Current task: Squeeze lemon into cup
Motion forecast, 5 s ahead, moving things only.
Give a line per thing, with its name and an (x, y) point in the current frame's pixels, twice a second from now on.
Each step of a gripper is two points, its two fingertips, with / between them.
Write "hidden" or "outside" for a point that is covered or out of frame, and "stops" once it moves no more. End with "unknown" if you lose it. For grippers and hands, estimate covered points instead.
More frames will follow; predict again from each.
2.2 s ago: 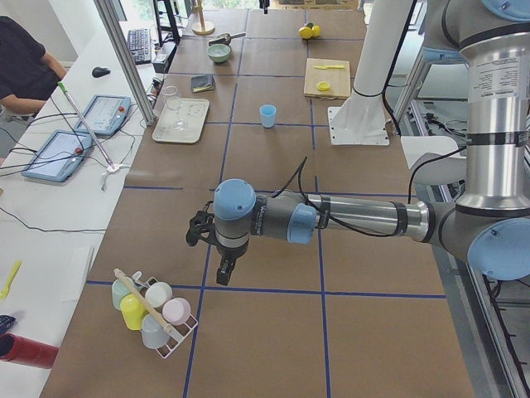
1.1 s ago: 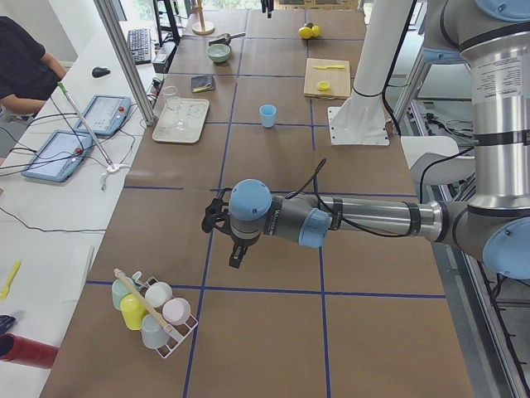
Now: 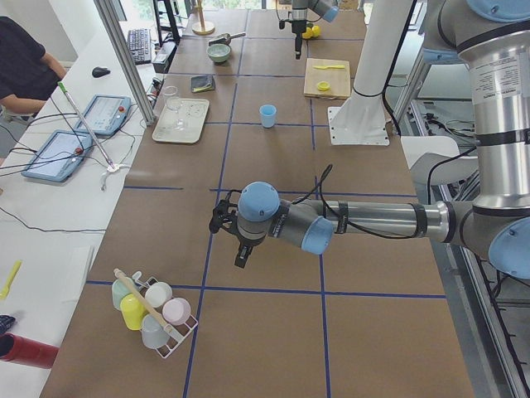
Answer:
yellow lemon slice: (324, 85) (324, 85) (324, 85) (324, 85) (324, 85) (324, 85) (324, 85) (324, 85) (323, 84) (321, 83) (310, 85)
robot's right gripper: (296, 58)/(296, 55) (316, 75)/(317, 69) (319, 84)/(319, 75) (318, 87)/(319, 77) (320, 89)/(321, 79) (322, 90)/(322, 80) (322, 89)/(322, 82) (322, 86)/(322, 82) (321, 85)/(321, 81) (316, 82)/(316, 78) (309, 83)/(310, 79)

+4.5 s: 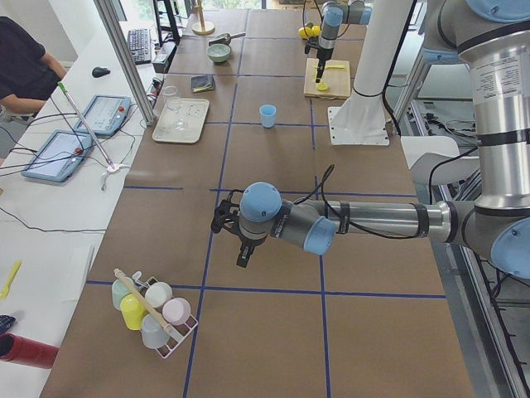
yellow lemon slice: (321, 83) (309, 85) (297, 87) (279, 96) (269, 103) (268, 105) (270, 105) hidden hidden hidden hidden
robot's left gripper: (244, 260)/(255, 233) (246, 261)/(257, 235) (247, 262)/(258, 235) (247, 262)/(258, 235) (247, 261)/(258, 234) (247, 261)/(258, 234) (247, 260)/(257, 233) (248, 260)/(259, 233) (246, 259)/(254, 231) (240, 240)/(244, 216) (238, 233)/(241, 212)
robot's right gripper: (316, 82)/(316, 78) (309, 83)/(310, 79) (295, 87)/(296, 83) (273, 98)/(276, 95) (262, 106)/(266, 102) (264, 108)/(267, 104) (263, 109)/(268, 104) (263, 110)/(268, 103) (265, 100)/(272, 92) (270, 66)/(273, 57) (271, 50)/(271, 41)

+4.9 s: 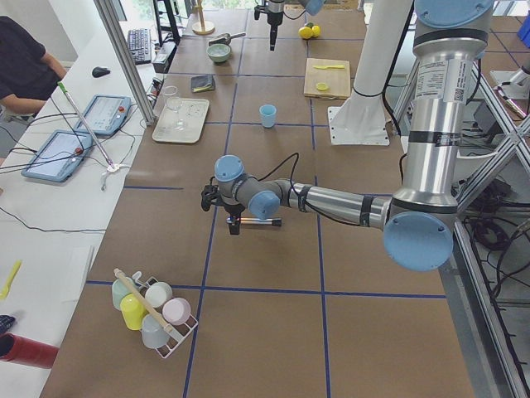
steel muddler with black tip: (254, 221) (254, 221) (254, 220) (254, 216) (256, 190) (261, 136) (262, 107) (260, 98) (258, 90) (258, 89) (260, 95)
robot's left gripper: (237, 233)/(240, 212) (240, 233)/(243, 213) (240, 230)/(243, 212) (241, 226)/(242, 220) (239, 201)/(240, 196) (247, 137)/(250, 132) (252, 92)/(254, 87) (245, 70)/(248, 65) (246, 76)/(249, 72) (251, 83)/(253, 80) (255, 91)/(257, 87)

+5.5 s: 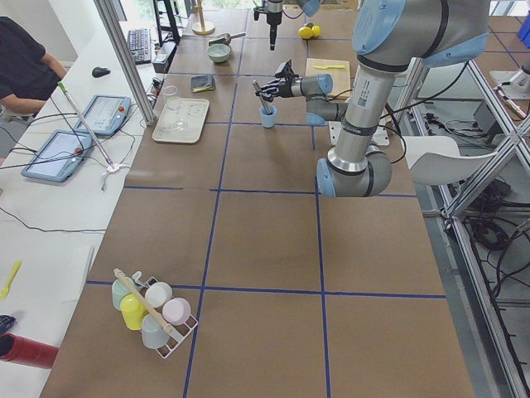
steel muddler with black tip: (263, 101) (258, 95) (253, 90) (249, 84) (249, 120) (250, 157) (252, 189) (256, 208) (259, 220) stops
robot's left gripper: (256, 95)/(258, 91) (257, 88)/(260, 84) (253, 64)/(256, 61) (240, 76)/(244, 73) (234, 115)/(237, 111) (236, 159)/(238, 155) (240, 196)/(242, 191) (245, 218)/(246, 213) (246, 225)/(247, 220) stops
robot's right gripper: (271, 50)/(271, 41) (271, 50)/(271, 41) (271, 50)/(271, 42) (271, 51)/(271, 42) (270, 51)/(271, 42) (270, 51)/(271, 42) (270, 50)/(271, 41) (263, 38)/(265, 30) (257, 27)/(260, 20) stops

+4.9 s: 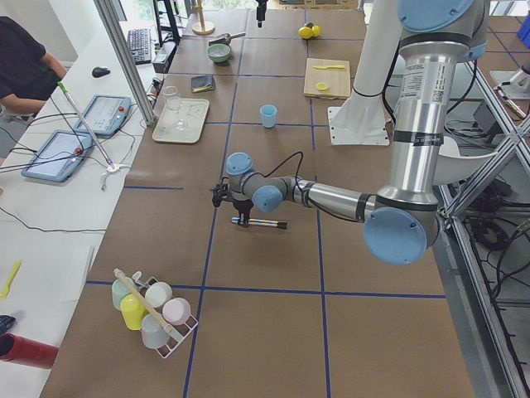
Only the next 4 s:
robot's left gripper: (246, 227)/(247, 221) (244, 232)/(247, 215) (231, 239)/(239, 217) (242, 283)/(250, 254) (241, 303)/(243, 269) (242, 298)/(250, 268) (233, 288)/(245, 260) (239, 286)/(249, 257) (243, 281)/(251, 252)
robot's right gripper: (258, 27)/(261, 20) (258, 27)/(261, 20) (256, 18)/(258, 11) (258, 7)/outside (263, 1)/outside stops

